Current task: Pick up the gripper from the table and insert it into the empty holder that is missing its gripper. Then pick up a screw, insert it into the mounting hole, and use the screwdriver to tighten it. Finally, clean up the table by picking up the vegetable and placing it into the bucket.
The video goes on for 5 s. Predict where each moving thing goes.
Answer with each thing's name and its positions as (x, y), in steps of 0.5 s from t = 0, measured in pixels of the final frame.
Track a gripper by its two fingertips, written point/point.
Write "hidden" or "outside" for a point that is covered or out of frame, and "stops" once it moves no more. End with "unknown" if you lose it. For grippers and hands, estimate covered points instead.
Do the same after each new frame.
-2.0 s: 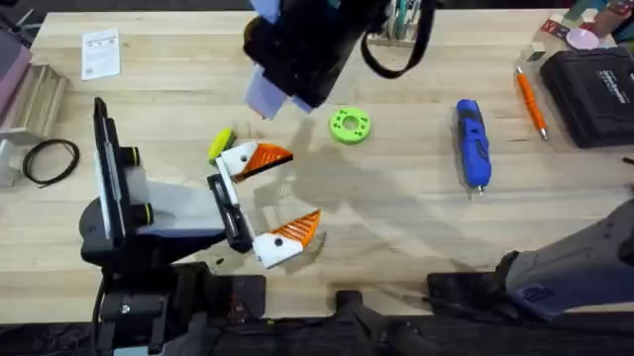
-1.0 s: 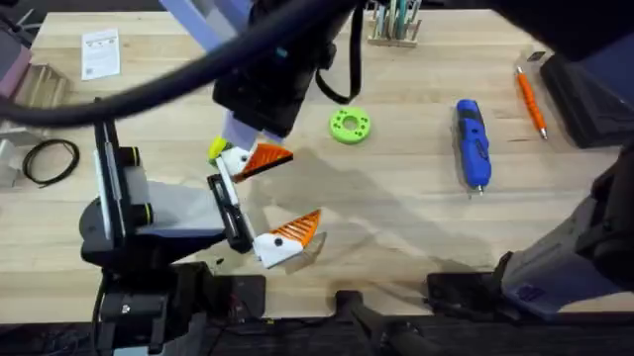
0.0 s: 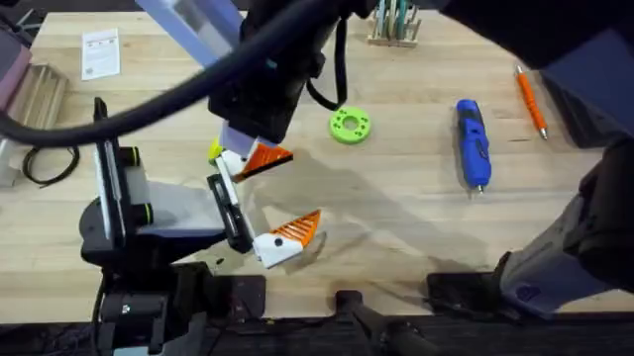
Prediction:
right gripper: (242, 156)/(246, 157) (241, 157)/(245, 158) (241, 157)/(245, 158) (241, 157)/(245, 158) (241, 157)/(245, 158) (242, 158)/(246, 159) (242, 158)/(246, 159) (241, 165)/(248, 152) (239, 173)/(250, 144) (238, 182)/(253, 135) (241, 162)/(267, 111)

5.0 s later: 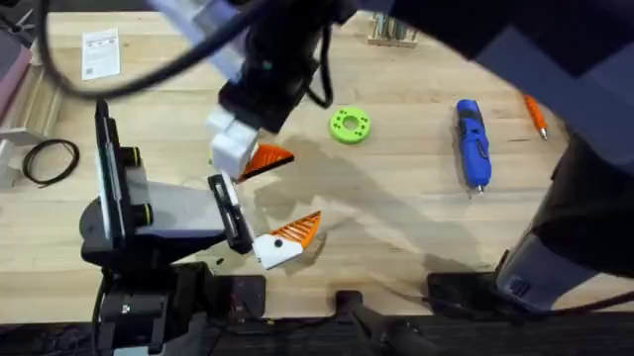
small black screw: hidden (245, 158) (245, 158) (246, 161) (246, 164) (253, 183) stops
left gripper: (294, 157)/(321, 211) (294, 157)/(321, 211) (294, 157)/(321, 211) (295, 160)/(319, 208) (297, 162)/(318, 205) (304, 178)/(309, 188) stops
right gripper: (241, 162)/(267, 111) (260, 107)/(291, 59) (398, 91)/(451, 76) (425, 96)/(482, 87) (452, 102)/(513, 98) (463, 104)/(526, 103) (459, 108)/(521, 109) (452, 116)/(510, 118) (441, 130)/(495, 129) (438, 137)/(488, 134) (457, 133)/(483, 136)

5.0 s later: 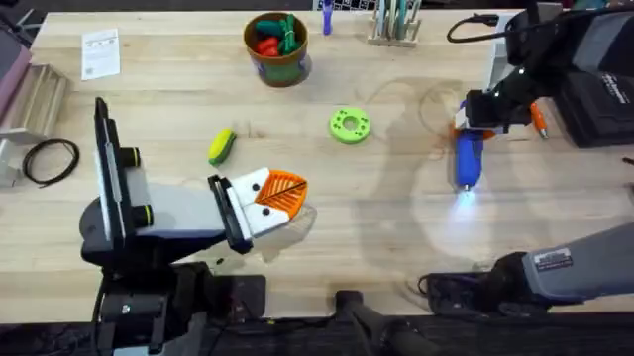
blue electric screwdriver: (470, 142) (475, 109) (479, 48) (446, 3) (418, 9) (421, 19) (353, 20) (285, 53) (270, 68) (256, 77) (248, 80)
right gripper: (457, 133)/(483, 136) (462, 97)/(490, 103) (472, 37)/(500, 47) outside outside outside outside (263, 27)/(287, 5) (250, 55)/(271, 32) (236, 84)/(256, 51) (229, 95)/(248, 61)

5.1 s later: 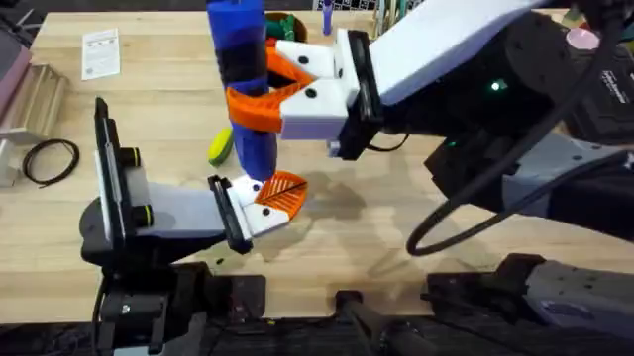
blue electric screwdriver: (247, 81) (243, 75) (242, 84) (239, 91) (235, 97) (233, 101) (232, 101) (221, 84) (210, 68) (258, 59) (374, 73)
right gripper: (227, 98)/(246, 63) (222, 97)/(244, 56) (223, 109)/(243, 66) (222, 120)/(242, 74) (218, 126)/(240, 80) (216, 129)/(237, 82) (215, 129)/(236, 82) (200, 111)/(222, 64) (185, 93)/(209, 45) (226, 61)/(248, 30) (343, 71)/(362, 46)

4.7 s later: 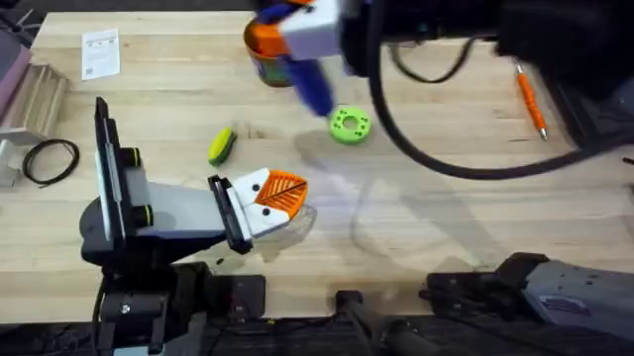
small black screw: (256, 187) (256, 187) (256, 187) (252, 183) (237, 163) (221, 143) (167, 112) (135, 94) hidden hidden hidden
blue electric screwdriver: (293, 57) (428, 84) (445, 110) (439, 122) stops
left gripper: (306, 181)/(307, 184) (306, 181)/(307, 184) (306, 181)/(307, 184) (303, 176)/(307, 183) (286, 154)/(307, 178) (269, 132)/(307, 173) (221, 107)/(274, 130) (182, 98)/(247, 111) (172, 113)/(239, 127) (180, 129)/(242, 143) (188, 141)/(242, 155)
right gripper: (257, 44)/(277, 26) (401, 90)/(418, 59) (421, 119)/(432, 93) (415, 133)/(423, 104) (405, 101)/(435, 72) (394, 68)/(446, 40) (417, 105)/(479, 78) (429, 141)/(495, 116) (425, 161)/(489, 139) stops

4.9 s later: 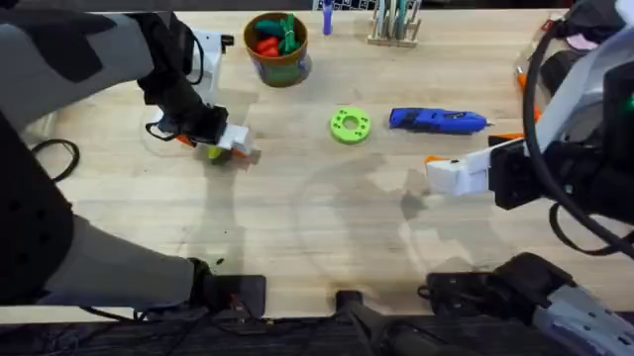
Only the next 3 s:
yellow and green toy corn: (222, 145) (218, 141) (214, 137) (210, 45) (246, 7) (270, 38) (270, 41)
left gripper: (186, 141)/(244, 156) (194, 140)/(235, 151) (202, 138)/(227, 146) (201, 44)/(223, 50) (237, 5)/(259, 10) (242, 19)/(286, 27) (211, 1)/(267, 10)

